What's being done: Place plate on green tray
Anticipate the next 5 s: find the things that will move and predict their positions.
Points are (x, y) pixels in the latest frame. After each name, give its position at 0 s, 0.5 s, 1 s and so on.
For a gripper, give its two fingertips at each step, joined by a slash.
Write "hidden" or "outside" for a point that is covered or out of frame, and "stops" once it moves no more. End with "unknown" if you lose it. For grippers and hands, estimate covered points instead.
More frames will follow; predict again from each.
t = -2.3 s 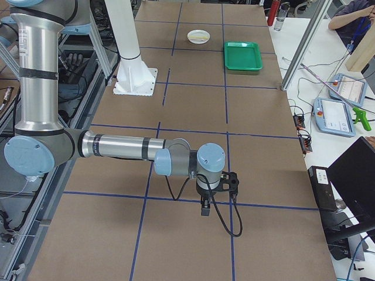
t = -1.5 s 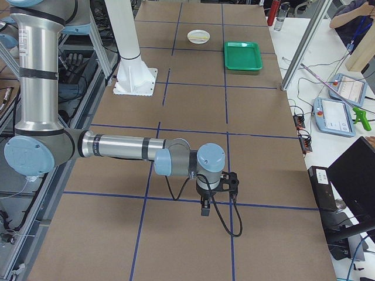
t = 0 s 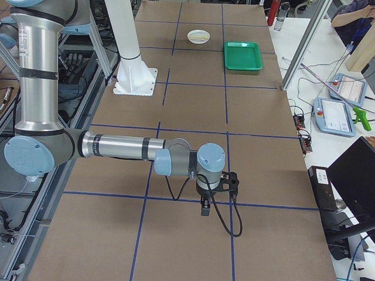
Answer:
white plate with cutlery: (199, 37) (199, 37) (199, 37) (199, 37) (199, 37) (199, 37) (198, 37) (198, 37) (197, 37) (206, 32) (216, 29)
right gripper: outside outside outside (203, 35)/(204, 33) (203, 35)/(204, 32) (202, 34)/(202, 32) (200, 33)/(201, 31) (199, 32)/(199, 31) (197, 31)/(198, 30) (206, 26)/(206, 25) (215, 22)/(215, 21)

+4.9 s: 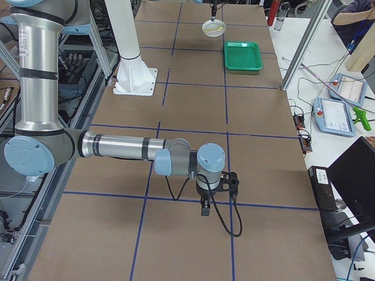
white plate with cutlery: (214, 28) (230, 32) (239, 38) (240, 47) (241, 55) stops
right gripper: (213, 22)/(213, 20) (228, 26)/(228, 25) (237, 32)/(237, 31) (238, 41)/(238, 39) (238, 49)/(238, 47) (240, 46)/(240, 44) (241, 41)/(241, 38) (235, 23)/(235, 21) (224, 12)/(224, 10) (212, 5)/(212, 3) outside

